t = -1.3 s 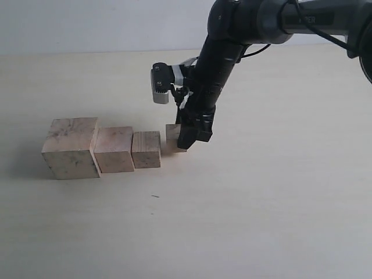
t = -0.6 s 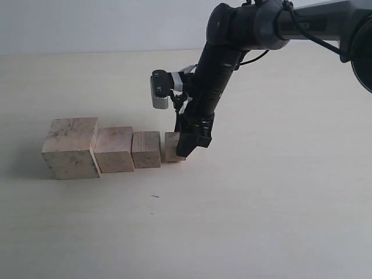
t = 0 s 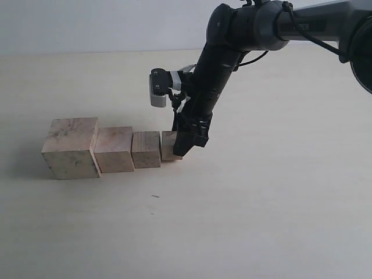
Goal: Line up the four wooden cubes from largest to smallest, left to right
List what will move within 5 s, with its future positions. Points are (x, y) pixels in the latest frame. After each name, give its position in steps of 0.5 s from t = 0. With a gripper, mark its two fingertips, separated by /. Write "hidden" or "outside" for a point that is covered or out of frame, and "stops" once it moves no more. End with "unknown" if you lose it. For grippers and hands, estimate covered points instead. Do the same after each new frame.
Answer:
robot's right gripper: (178, 155)/(176, 139) (179, 156)/(177, 137) (177, 147)/(176, 129) (196, 136)/(200, 125) (186, 153)/(191, 143) (184, 153)/(189, 144) (208, 116)/(209, 115) (199, 69)/(200, 69) outside outside outside

